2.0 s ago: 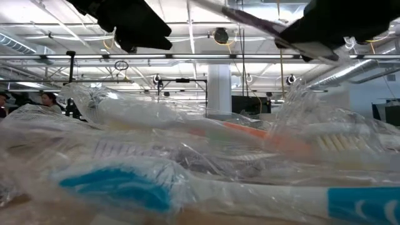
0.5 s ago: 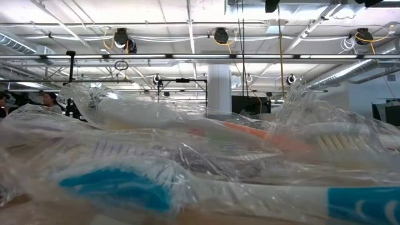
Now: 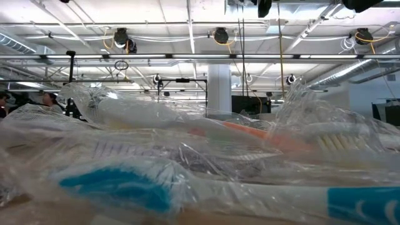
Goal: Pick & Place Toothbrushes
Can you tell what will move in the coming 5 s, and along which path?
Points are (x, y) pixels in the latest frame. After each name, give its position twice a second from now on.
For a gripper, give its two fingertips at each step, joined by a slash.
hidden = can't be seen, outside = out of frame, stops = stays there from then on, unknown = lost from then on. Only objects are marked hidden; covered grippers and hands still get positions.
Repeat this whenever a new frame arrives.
wrapped purple and white toothbrush: hidden (229, 4) (212, 7) (178, 31) (147, 58) (142, 73) (146, 80) (148, 95) hidden hidden hidden
robot's left gripper: outside outside outside (168, 7)/(168, 7) (154, 49)/(154, 49) (150, 71)/(150, 71) (155, 76)/(155, 76) (152, 91)/(152, 91) (156, 102)/(156, 102) (156, 104)/(158, 104) (154, 104)/(160, 104)
robot's right gripper: outside outside outside outside/(212, 5) (209, 8)/(211, 14) (209, 9)/(211, 14) stops

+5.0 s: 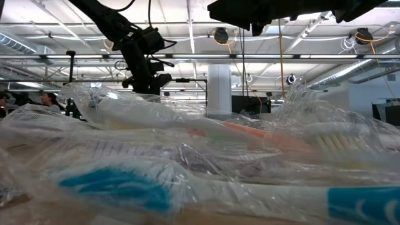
wrapped green and white toothbrush: hidden hidden hidden hidden hidden hidden hidden hidden hidden (177, 85) (172, 60)
robot's left gripper: (154, 104)/(160, 104) (151, 104)/(156, 104) (146, 109)/(146, 107) (128, 125)/(122, 124) (109, 121)/(90, 116) (103, 145)/(81, 143) (105, 145)/(83, 143) (102, 168)/(89, 170) (111, 156)/(109, 156) (148, 98)/(148, 98) (152, 79)/(153, 79)

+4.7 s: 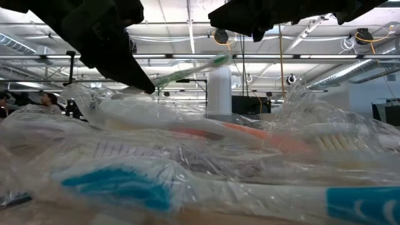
wrapped green and white toothbrush: (172, 77) (172, 45) (174, 16) (190, 14) (197, 18) (202, 23) (213, 32) (224, 41) (243, 61) (266, 83) (281, 97)
robot's left gripper: (153, 89)/(153, 89) (158, 59)/(158, 59) (179, 14)/(180, 13) (196, 19)/(196, 17) (199, 20)/(200, 17) (202, 27)/(204, 22) (194, 43)/(196, 40) (174, 41)/(175, 37) (171, 43)/(170, 38) (172, 43)/(172, 38) (173, 42)/(173, 37)
robot's right gripper: (210, 19)/(212, 24) (210, 19)/(212, 24) (210, 17)/(212, 23) (208, 2)/(209, 9) outside/(209, 7) (209, 5)/(209, 6) (209, 11)/(209, 12) (218, 23)/(218, 24) (243, 52)/(243, 53) (266, 73)/(267, 73) (282, 94)/(282, 94)

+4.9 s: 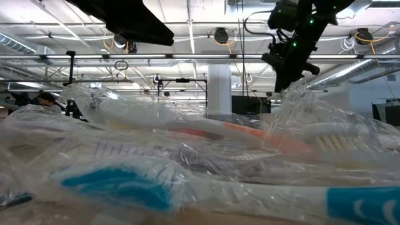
wrapped purple and white toothbrush: (134, 133) (134, 133) (134, 133) (134, 133) (134, 133) (134, 133) (134, 133) (133, 133) (131, 133) (133, 133) (156, 124)
wrapped orange and white toothbrush: (212, 128) (212, 128) (212, 128) (212, 128) (212, 128) (212, 128) (212, 128) (212, 128) (212, 128) (213, 126) (220, 115)
robot's right gripper: (277, 88)/(278, 88) (287, 107)/(288, 107) (285, 110)/(289, 109) (284, 109)/(290, 108) (271, 98)/(276, 100) (251, 75)/(253, 82) (287, 91)/(282, 98) (296, 119)/(287, 126) (292, 148)/(281, 153) (287, 165)/(278, 167) (293, 162)/(293, 162)

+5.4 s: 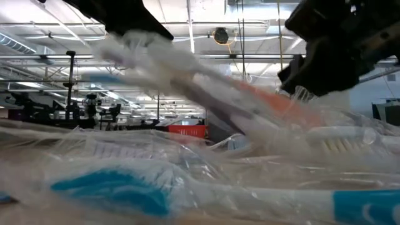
wrapped blue and white toothbrush: (180, 89) (186, 54) (180, 39) (176, 35) (174, 37) (172, 38) (172, 44) (168, 35) (169, 40) (174, 49) (176, 38)
wrapped purple and white toothbrush: (191, 95) (182, 83) hidden hidden hidden hidden hidden hidden hidden hidden hidden
wrapped orange and white toothbrush: (234, 89) (217, 142) (212, 148) stops
robot's left gripper: (172, 47)/(172, 39) (176, 38)/(175, 28) (176, 38)/(175, 25) (177, 53)/(176, 35) (178, 48)/(176, 27) (179, 47)/(177, 26) (185, 47)/(185, 27) (186, 46)/(186, 25) (182, 54)/(181, 42) (182, 57)/(182, 56) (183, 52)/(183, 52)
robot's right gripper: (277, 100)/(277, 100) (264, 67)/(264, 67) (250, 60)/(250, 60) (235, 42)/(235, 42) (235, 46)/(235, 46) (226, 40)/(226, 40) (228, 43)/(228, 43) (229, 45)/(229, 45) (225, 36)/(225, 36) (225, 33)/(225, 33) (228, 29)/(229, 31)

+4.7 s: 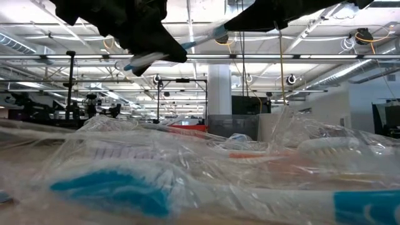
wrapped blue and white toothbrush: (175, 49) (176, 31) (177, 11) (173, 5) (174, 7) (174, 8) (184, 16) (201, 31) (215, 58) (227, 82) (236, 94)
robot's left gripper: (184, 55)/(184, 55) (183, 49)/(183, 48) (191, 11)/(191, 11) outside (196, 1)/(196, 0) (195, 3)/outside (190, 22)/(192, 12) (176, 56)/(178, 49) (169, 66)/(170, 59) stops
robot's right gripper: (226, 28)/(226, 29) (230, 29)/(231, 32) (223, 5)/(223, 15) outside outside outside outside (209, 7)/(209, 7) (220, 46)/(220, 46) (232, 70)/(232, 70) (238, 82)/(239, 82)

